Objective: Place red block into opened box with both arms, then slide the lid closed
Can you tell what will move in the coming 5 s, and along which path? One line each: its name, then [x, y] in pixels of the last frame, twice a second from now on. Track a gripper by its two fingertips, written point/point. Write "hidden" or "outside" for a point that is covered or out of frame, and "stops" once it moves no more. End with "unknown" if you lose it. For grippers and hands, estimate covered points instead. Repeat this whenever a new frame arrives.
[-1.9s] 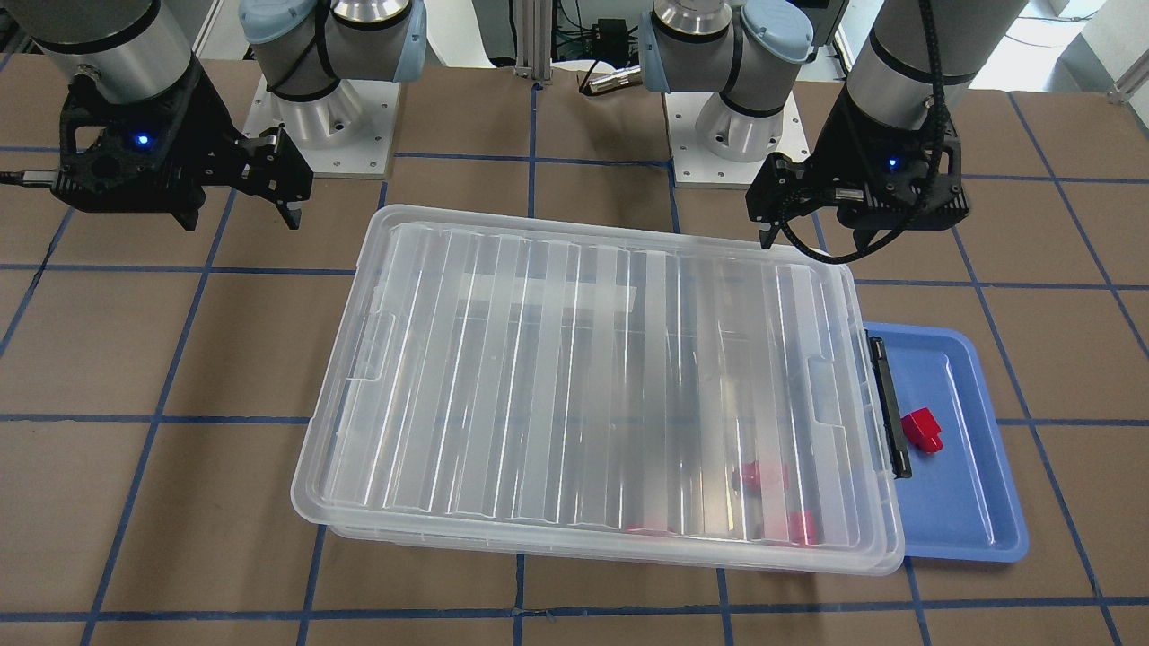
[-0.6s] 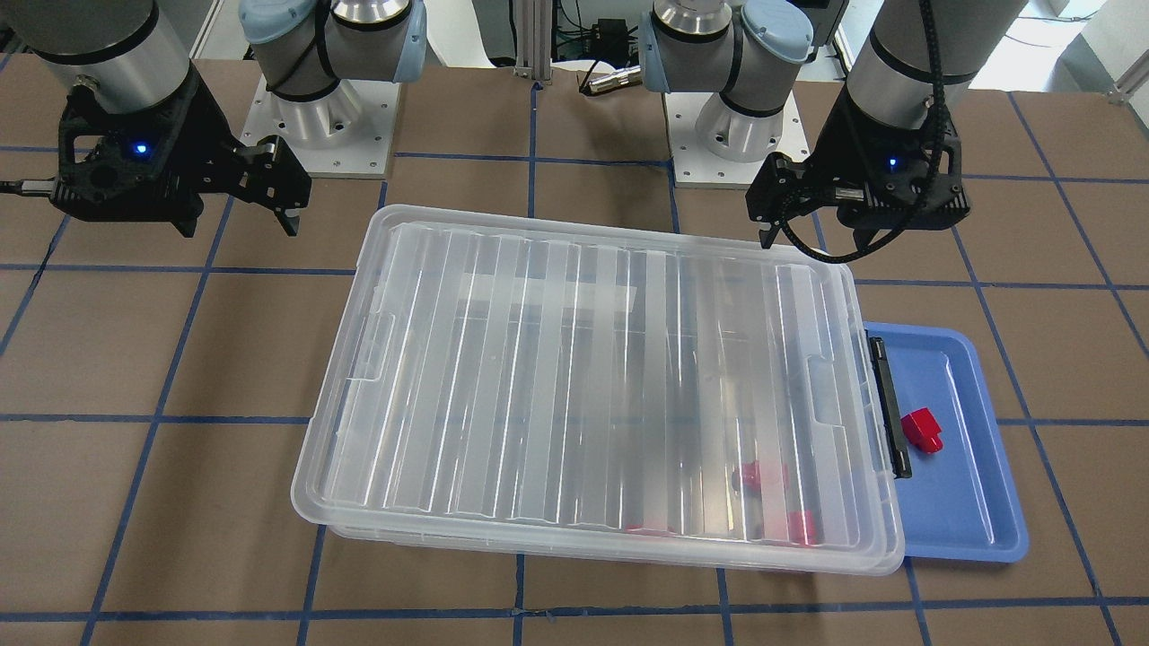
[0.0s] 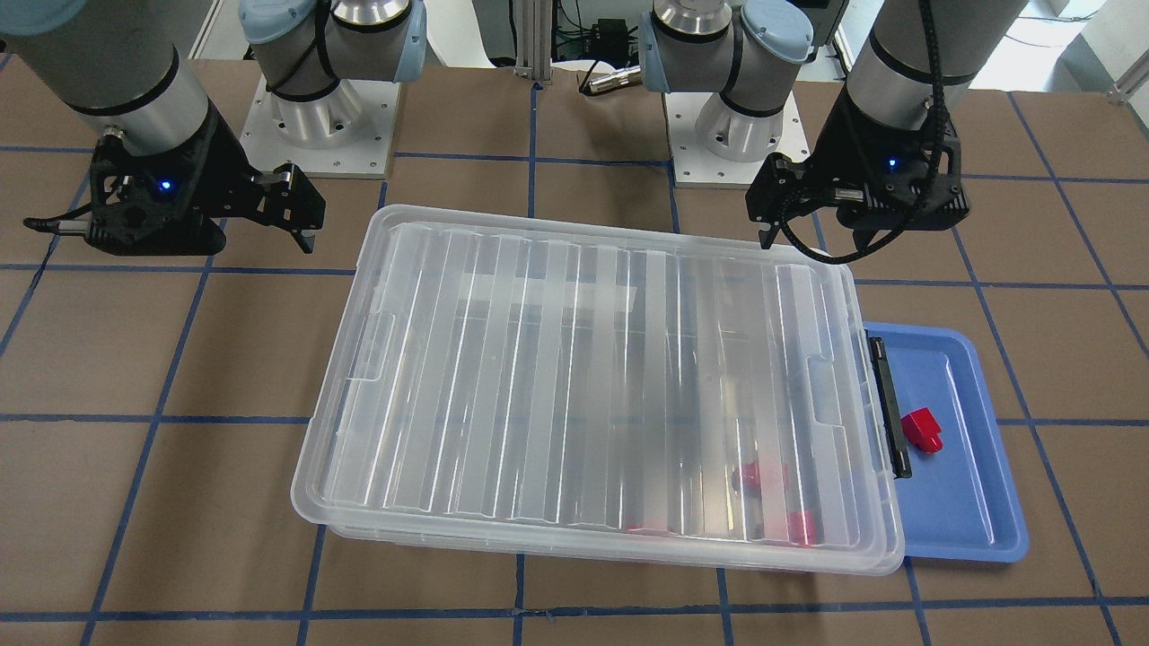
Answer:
clear plastic lid: [603, 382] [603, 382] [603, 382] [603, 382] [601, 382] [591, 382] [564, 380] [537, 378] [498, 375] [462, 373] [426, 371]
robot's left gripper: [852, 244]/[766, 243] [852, 245]/[766, 243] [852, 244]/[766, 243] [851, 245]/[766, 243] [851, 244]/[766, 243] [851, 244]/[766, 243] [851, 244]/[766, 243] [858, 243]/[772, 242] [935, 268]/[853, 270] [1024, 331]/[953, 334] [1007, 388]/[946, 394]
robot's right gripper: [308, 247]/[218, 248] [325, 290]/[241, 292] [346, 323]/[268, 326] [352, 343]/[276, 346] [351, 349]/[275, 353] [344, 353]/[267, 357] [324, 358]/[246, 363] [288, 363]/[208, 369] [249, 365]/[169, 372] [207, 364]/[125, 373] [176, 361]/[92, 371]

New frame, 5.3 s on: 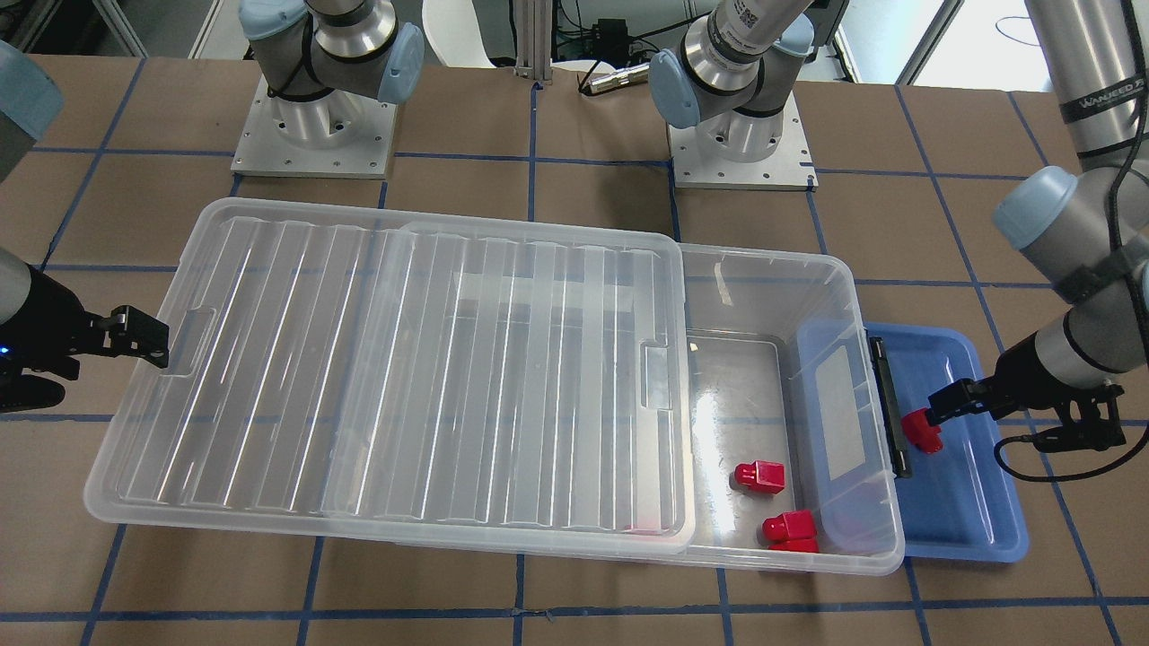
red block: [921, 429] [923, 430] [925, 431] [934, 425] [967, 392] [931, 359] [830, 367] [776, 374] [753, 380] [741, 385] [734, 388]
robot's left gripper: [988, 414]/[930, 419] [957, 430]/[904, 437] [929, 424]/[894, 430] [934, 427]/[915, 431] [975, 400]/[953, 403] [937, 353]/[910, 353] [818, 352]/[791, 350] [774, 368]/[749, 366] [754, 377]/[730, 375] [745, 380]/[722, 378] [745, 382]/[722, 381]
robot's right gripper: [162, 360]/[78, 370] [156, 358]/[72, 368] [149, 352]/[62, 361] [103, 296]/[0, 300] [107, 255]/outside [125, 235]/[10, 233] [153, 184]/[39, 180] [168, 181]/[56, 174] [172, 181]/[61, 174] stops

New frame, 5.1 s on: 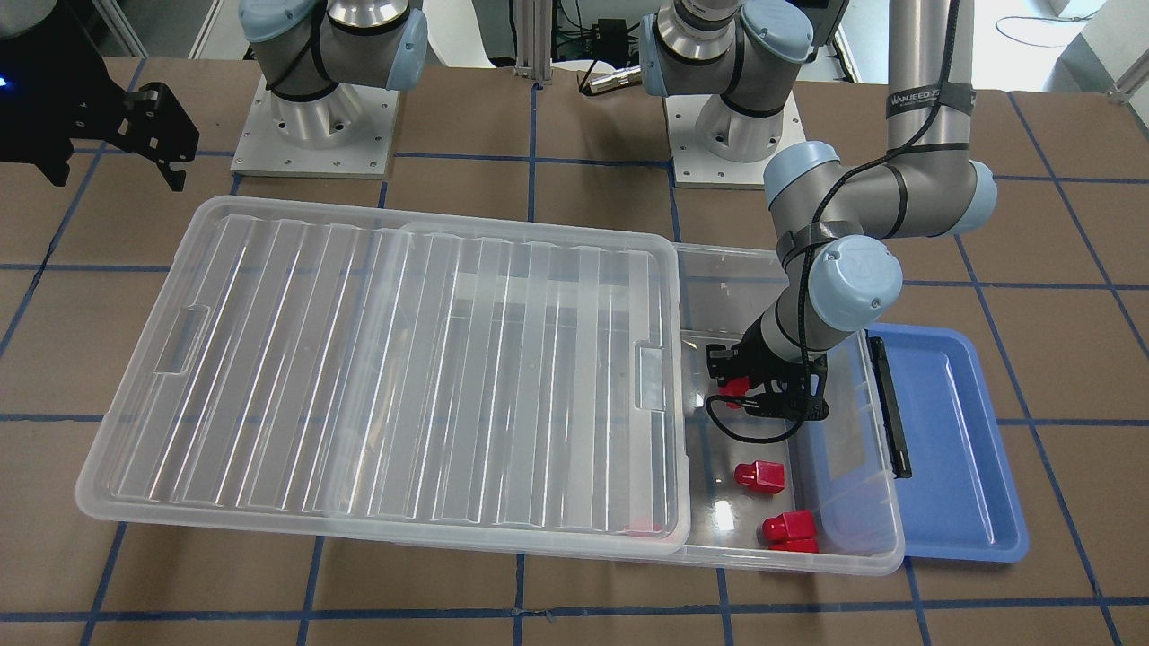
clear plastic lid: [399, 368] [399, 368] [399, 368] [399, 368] [399, 368] [399, 368] [399, 368] [407, 369] [431, 371] [464, 373] [502, 375]
robot's left gripper: [746, 382]/[721, 381] [761, 384]/[723, 382] [799, 360]/[739, 357] [838, 293]/[757, 290] [852, 249]/[764, 246] [856, 249]/[768, 243] stops
robot's right gripper: [176, 185]/[68, 178] [171, 190]/[64, 183] [145, 202]/[40, 196] [150, 242]/[52, 237] [127, 265]/[36, 261] [126, 280]/[41, 276] [136, 301]/[54, 295] [151, 310]/[73, 299] [173, 315]/[96, 303] [206, 319]/[128, 311] [248, 321]/[170, 313]

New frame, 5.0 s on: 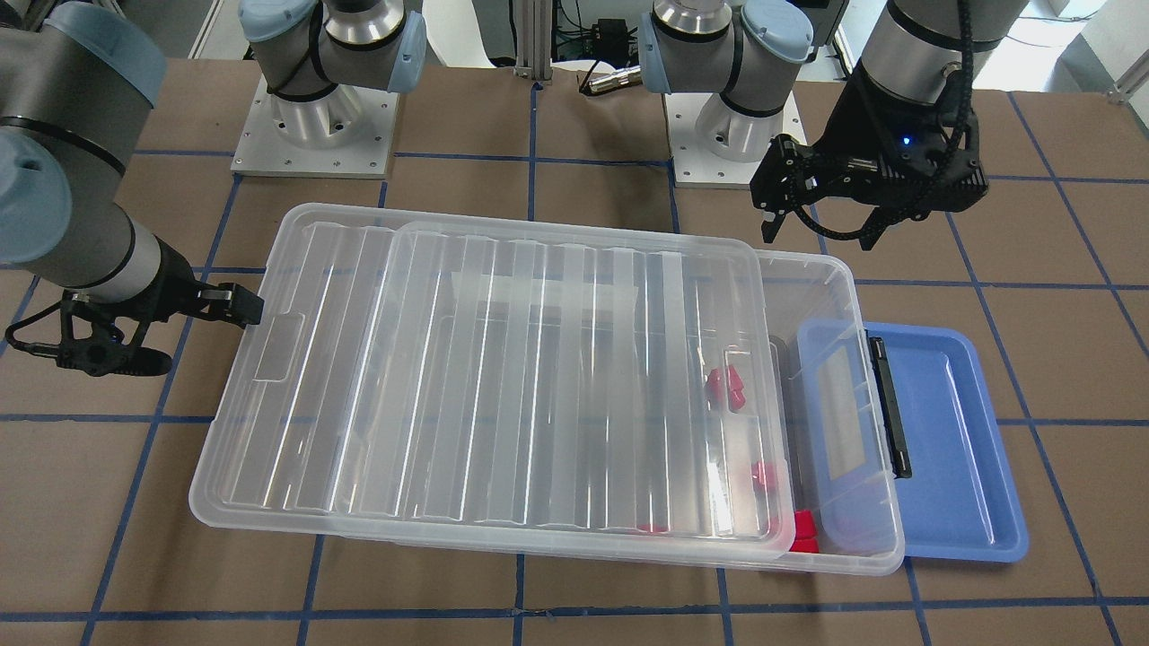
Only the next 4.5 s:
clear plastic lid: [503, 375] [529, 376] [556, 378] [573, 379] [580, 379] stops
robot's right gripper: [248, 321]/[170, 313] [291, 320]/[214, 311] [308, 319]/[231, 311] [316, 319]/[238, 312] [323, 318]/[246, 312] [328, 317]/[251, 312] [303, 290]/[218, 283] [284, 213]/[192, 203] [296, 206]/[205, 196] [297, 215]/[208, 205]

